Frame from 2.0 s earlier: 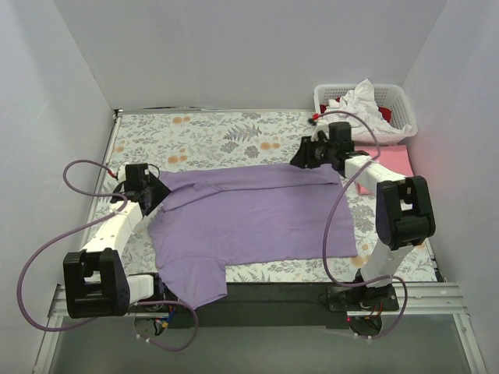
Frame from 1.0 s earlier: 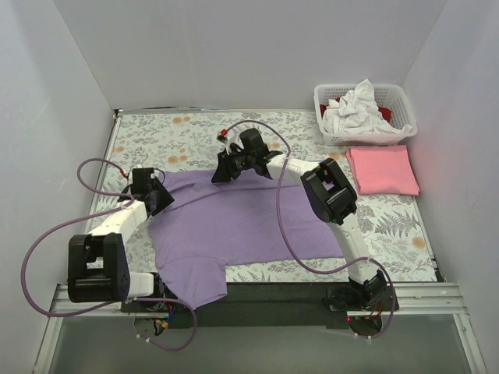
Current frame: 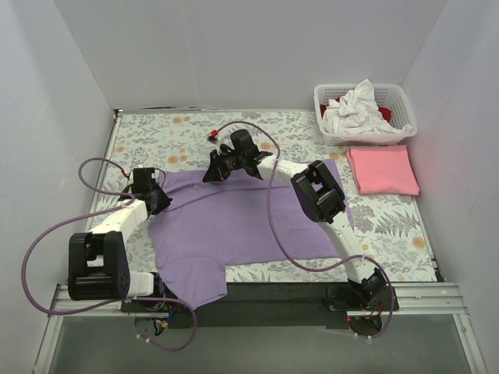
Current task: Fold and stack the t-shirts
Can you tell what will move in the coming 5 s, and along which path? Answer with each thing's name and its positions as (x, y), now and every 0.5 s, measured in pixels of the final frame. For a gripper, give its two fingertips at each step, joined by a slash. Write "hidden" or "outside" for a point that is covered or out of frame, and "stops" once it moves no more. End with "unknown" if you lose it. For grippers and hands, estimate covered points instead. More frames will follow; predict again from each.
robot's left gripper: (167, 204)/(168, 203) (160, 204)/(161, 203) (161, 208)/(162, 207) (160, 209)/(161, 208) (162, 211)/(163, 210) (163, 217)/(164, 216) (164, 224)/(170, 216) (171, 227)/(176, 221) (177, 228)/(181, 224) (178, 228)/(179, 226) (176, 227)/(177, 226)
robot's right gripper: (203, 180)/(203, 180) (209, 187)/(209, 187) (213, 188)/(213, 188) (217, 192)/(217, 192) (220, 191)/(220, 191) (222, 196)/(222, 196) (231, 208)/(233, 206) (256, 185)/(259, 183) (265, 190)/(269, 188) (268, 188)/(271, 186) (269, 188)/(273, 186)

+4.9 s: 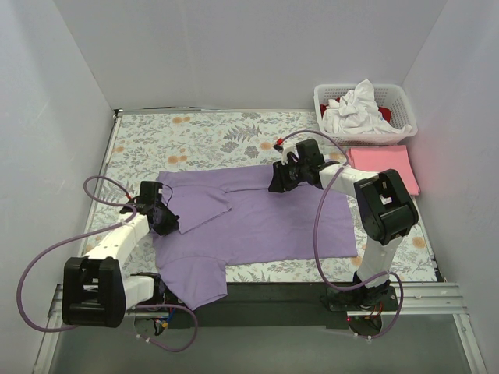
purple t-shirt: (245, 222) (245, 222) (245, 222) (245, 222) (245, 222) (242, 211) (241, 210) (241, 210) (241, 209) (239, 203) (234, 188)
robot's left gripper: (177, 228)/(178, 227) (175, 229)/(176, 228) (159, 214)/(170, 201) (153, 186)/(161, 175) (157, 182)/(159, 179) (160, 167)/(162, 164) (155, 164)/(165, 152) (173, 181)/(187, 170) (178, 180)/(192, 172) (172, 177)/(184, 169) (168, 164)/(179, 155)
robot's right gripper: (269, 189)/(273, 187) (272, 186)/(276, 184) (309, 163)/(314, 163) (314, 167)/(318, 168) (320, 164)/(324, 165) (324, 156)/(327, 158) (326, 154)/(330, 155) (308, 173)/(313, 172) (306, 169)/(312, 169) (299, 160)/(304, 159) (290, 144)/(296, 143)

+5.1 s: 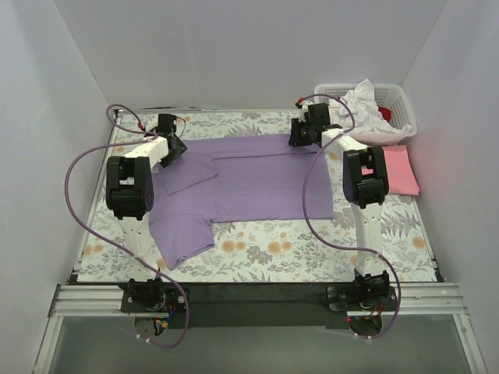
robot's left gripper: (168, 164)/(179, 154) (168, 160)/(180, 150) (143, 187)/(156, 173) (143, 219)/(152, 208) (145, 220)/(152, 212) (143, 216)/(151, 208) (144, 218)/(149, 213) (147, 216)/(148, 215) (149, 222)/(150, 221) stops
robot's right gripper: (290, 143)/(296, 143) (291, 140)/(297, 139) (305, 158)/(313, 157) (299, 183)/(308, 182) (300, 186)/(308, 185) (300, 186)/(308, 185) (300, 185)/(309, 184) (313, 196)/(325, 195) (328, 215)/(337, 217) (329, 208)/(338, 210) (329, 208)/(337, 211)

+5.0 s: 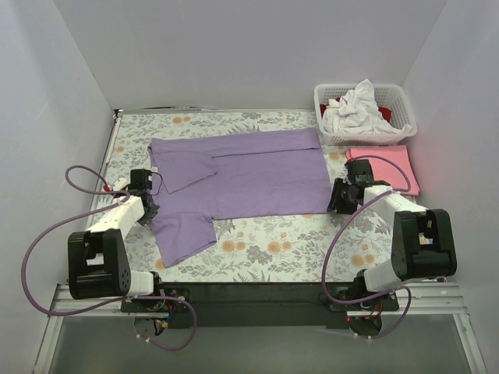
robot's left gripper: (147, 220)/(148, 219) (146, 220)/(147, 219) (145, 219)/(146, 218) (144, 218)/(145, 217) (141, 209)/(142, 208) (144, 200)/(145, 198) (145, 190)/(146, 189) (147, 188)/(148, 187) (148, 181)/(149, 180) (150, 181)/(151, 180) (148, 181)/(153, 177)
robot's right gripper: (328, 209)/(337, 211) (329, 209)/(336, 210) (328, 209)/(334, 210) (331, 213)/(331, 213) (336, 216)/(336, 216) (337, 193)/(337, 193) (337, 177)/(337, 177) (334, 171)/(334, 171) stops

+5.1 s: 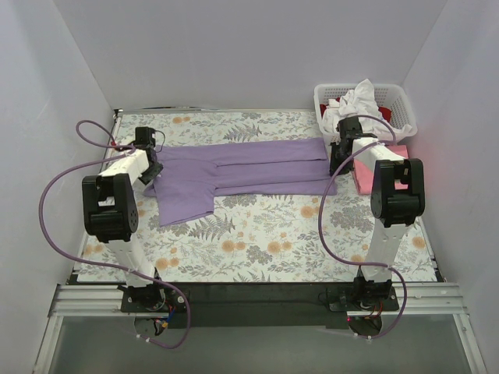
robot's left gripper: (147, 182)/(153, 176) (145, 191)/(164, 174) (170, 220)/(190, 210) (177, 218)/(188, 213) (182, 207)/(184, 207) (185, 159)/(186, 159) (186, 147)/(188, 147) (181, 145)/(198, 140) (146, 175)/(160, 160) (142, 195)/(153, 180) (145, 199)/(146, 198)
robot's right gripper: (332, 174)/(335, 174) (316, 170)/(329, 170) (302, 210)/(314, 207) (301, 222)/(313, 218) (302, 224)/(313, 220) (302, 225)/(313, 220) (300, 224)/(312, 219) (300, 216)/(312, 212) (318, 193)/(327, 194) (320, 181)/(326, 183) (327, 189)/(331, 192)

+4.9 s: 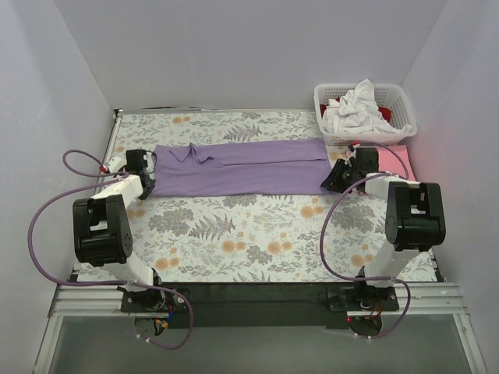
purple t-shirt: (241, 169) (250, 193) (253, 196) stops
robot's left gripper: (144, 193)/(146, 191) (145, 225)/(146, 222) (138, 210)/(147, 194) (177, 191)/(185, 183) (181, 191)/(187, 186) (185, 190)/(190, 185) (187, 189)/(191, 185) (189, 188)/(191, 186) (184, 185)/(185, 184) (173, 185)/(174, 184) (168, 184)/(169, 183)
robot's right gripper: (323, 185)/(328, 188) (338, 207)/(343, 210) (323, 204)/(331, 205) (255, 186)/(261, 181) (224, 189)/(228, 183) (212, 188)/(216, 182) (210, 192)/(212, 187) (210, 189)/(210, 189) (211, 186)/(211, 186) (214, 188)/(214, 188) (216, 191)/(216, 191)

